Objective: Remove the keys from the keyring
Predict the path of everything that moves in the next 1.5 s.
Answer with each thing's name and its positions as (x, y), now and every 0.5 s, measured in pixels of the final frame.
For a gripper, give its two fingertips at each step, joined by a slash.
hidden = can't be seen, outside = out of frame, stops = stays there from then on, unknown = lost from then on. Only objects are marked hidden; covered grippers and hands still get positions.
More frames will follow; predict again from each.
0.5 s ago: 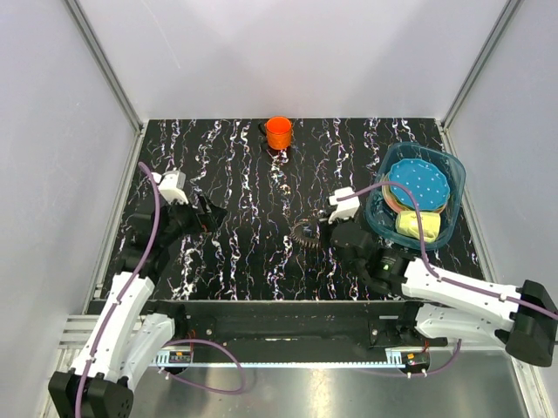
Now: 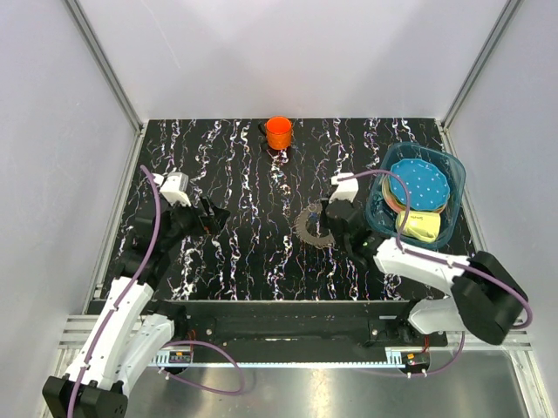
large metal keyring with blue key: (316, 225) (323, 215) stops
right gripper: (322, 215)/(323, 226) (322, 199)/(327, 207) (328, 200)/(340, 221) (331, 206)/(350, 233)

